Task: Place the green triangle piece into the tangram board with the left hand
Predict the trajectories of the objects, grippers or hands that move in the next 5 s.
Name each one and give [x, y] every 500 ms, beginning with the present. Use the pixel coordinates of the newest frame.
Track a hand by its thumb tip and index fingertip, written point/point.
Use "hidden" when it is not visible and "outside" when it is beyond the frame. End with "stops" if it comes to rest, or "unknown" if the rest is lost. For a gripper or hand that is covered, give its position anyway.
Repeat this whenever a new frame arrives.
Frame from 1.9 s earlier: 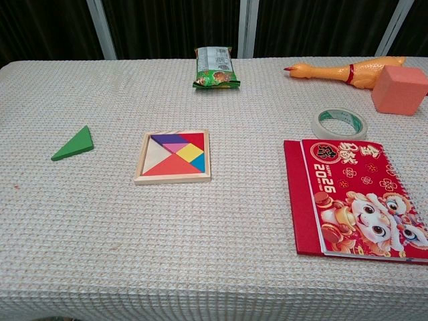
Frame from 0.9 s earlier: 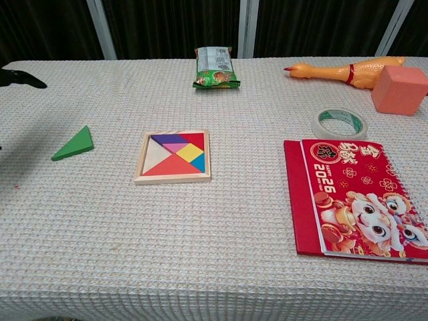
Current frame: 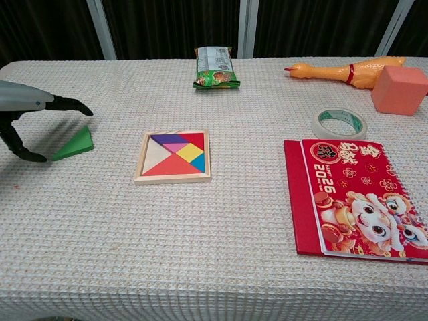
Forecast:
black and silver robot hand: [45, 160]/[92, 114] [48, 162]/[94, 118] [54, 164]/[100, 121] [50, 160]/[95, 121] [51, 165]/[92, 127] [51, 164]/[92, 126] [49, 166]/[91, 128] [50, 166]/[91, 128] stops

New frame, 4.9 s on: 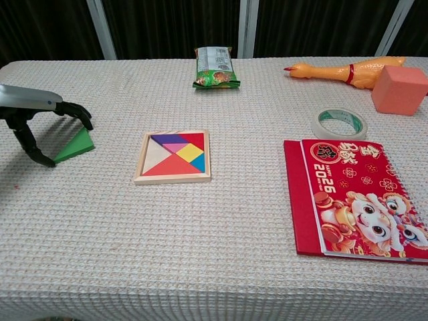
green triangle piece: [77, 146] [74, 146] [79, 143] [84, 139] [92, 138] [104, 133] [129, 145] [138, 147] [143, 150] [147, 149] [148, 154]
black and silver robot hand: [54, 165]/[91, 129] [51, 164]/[88, 129] [57, 160]/[92, 126] [62, 157]/[96, 123] [72, 157]/[104, 121] [86, 153]/[113, 116] [114, 167]/[136, 126] [124, 169]/[142, 129] [130, 172]/[146, 133] [134, 172]/[149, 132] [136, 177]/[152, 138]

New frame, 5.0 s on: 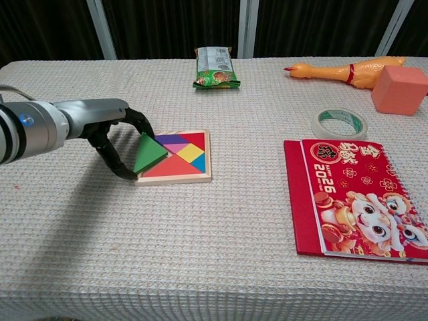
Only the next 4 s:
green triangle piece: [148, 154] [152, 154] [156, 155] [157, 155] [157, 156] [157, 156] [160, 156] [162, 159] [163, 159]
wooden tangram board: [175, 157] [178, 159] [181, 162] stops
black and silver robot hand: [136, 177]/[152, 138] [140, 177]/[155, 137] [143, 177]/[156, 137] [141, 174]/[150, 132] [130, 166]/[139, 133] [131, 170]/[139, 144] [139, 176]/[148, 151] [145, 180]/[154, 154] [93, 126]/[104, 76]

